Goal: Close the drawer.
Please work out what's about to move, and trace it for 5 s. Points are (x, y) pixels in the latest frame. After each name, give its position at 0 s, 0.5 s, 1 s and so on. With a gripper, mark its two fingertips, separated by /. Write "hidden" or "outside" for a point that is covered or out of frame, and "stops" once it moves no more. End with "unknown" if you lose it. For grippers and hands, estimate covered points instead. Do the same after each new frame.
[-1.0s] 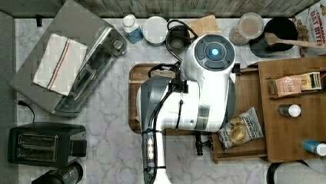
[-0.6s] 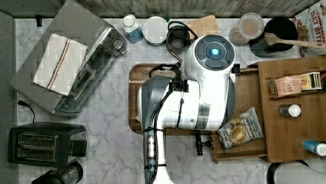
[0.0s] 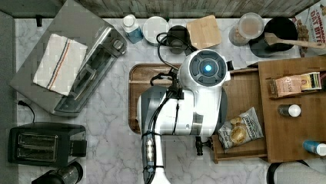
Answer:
wooden drawer with black handle: (239, 115) (239, 115) (239, 115) (239, 115) (239, 115) (242, 115) (262, 113) (274, 112) (286, 111) stops
bag of potato chips: (239, 130) (239, 130) (239, 130) (239, 130) (239, 130) (241, 130) (261, 128) hidden hidden hidden hidden
gripper: (187, 84)/(183, 81) (179, 92)/(174, 91) (175, 101)/(171, 101) (175, 110)/(172, 110) (179, 111)/(175, 111) (192, 116)/(188, 117) (215, 111)/(211, 112) (241, 108)/(238, 109) stops

